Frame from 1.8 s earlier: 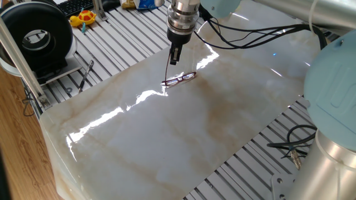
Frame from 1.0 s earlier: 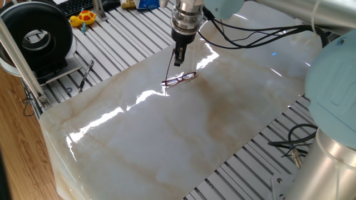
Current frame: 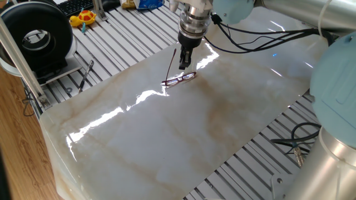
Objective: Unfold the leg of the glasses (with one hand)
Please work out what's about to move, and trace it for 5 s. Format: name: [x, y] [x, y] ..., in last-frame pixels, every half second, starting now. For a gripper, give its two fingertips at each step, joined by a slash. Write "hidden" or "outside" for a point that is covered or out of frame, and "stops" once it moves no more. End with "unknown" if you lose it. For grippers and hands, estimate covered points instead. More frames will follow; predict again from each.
gripper: [181, 69]/[182, 62] [180, 72]/[181, 65] [180, 74]/[181, 67] [181, 75]/[181, 68] [181, 76]/[182, 69] [182, 75]/[182, 68] [181, 77]/[181, 69] [181, 78]/[181, 70] [181, 78]/[181, 70] [179, 80]/[179, 73] [179, 81]/[179, 74]

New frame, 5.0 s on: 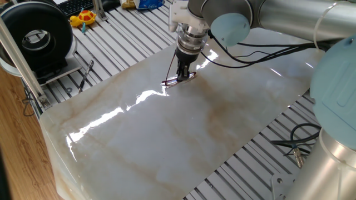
red-framed glasses: [177, 74] [177, 74] [181, 72] [184, 71] [187, 69] [188, 67] [190, 64] [188, 63] [184, 64] [172, 67] [170, 66]
gripper: [179, 81]/[179, 74] [177, 81]/[177, 75] [177, 78]/[177, 78] [181, 71]/[181, 71] [184, 64]/[184, 63] [189, 58]/[189, 58] [186, 55]/[186, 55] [184, 54]/[184, 54] [181, 55]/[181, 55] [170, 57]/[170, 57] [165, 57]/[165, 57]

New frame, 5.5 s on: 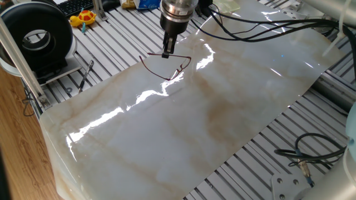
red-framed glasses: [168, 65] [164, 68] [164, 68] [164, 68] [166, 67] [168, 69] [167, 70] [165, 71] [163, 71] [163, 72] [170, 72]
gripper: [164, 56]/[164, 56] [160, 59]/[160, 59] [161, 59]/[161, 59] [160, 59]/[160, 58] [163, 59]/[163, 58] [166, 59]/[166, 59] [165, 61]/[165, 60] [163, 61]/[163, 61] [161, 62]/[161, 61] stops

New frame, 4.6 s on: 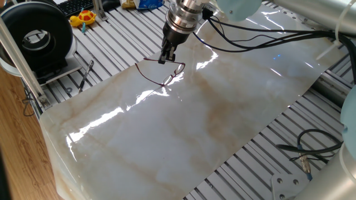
red-framed glasses: [163, 72] [172, 72] [179, 85] [175, 94] stops
gripper: [161, 62]/[161, 62] [161, 65]/[161, 59] [161, 66]/[161, 58] [162, 65]/[162, 57] [166, 60]/[166, 55] [168, 55]/[169, 55] [173, 57]/[173, 56] [176, 63]/[176, 63] [182, 69]/[182, 69] [177, 76]/[178, 76] [175, 79]/[175, 78]

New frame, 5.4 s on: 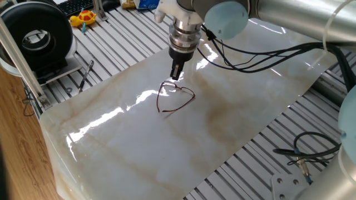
gripper: [175, 79]/[175, 79] [172, 80]/[172, 80] [173, 82]/[174, 82] [172, 84]/[172, 84] [170, 86]/[170, 85] [170, 84]/[170, 84] stops

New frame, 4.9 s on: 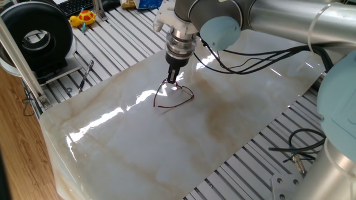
red-framed glasses: [174, 93] [174, 93] [174, 93] [174, 91] [175, 87] [178, 83] [181, 81] [184, 78] [186, 77] stops
gripper: [170, 82]/[170, 82] [170, 82]/[170, 82] [169, 83]/[169, 82] [171, 81]/[171, 81] [175, 80]/[175, 79] [179, 79]/[179, 79] [182, 80]/[182, 80] [186, 81]/[186, 81] [192, 76]/[192, 75] [198, 71]/[198, 71] [205, 70]/[205, 70]

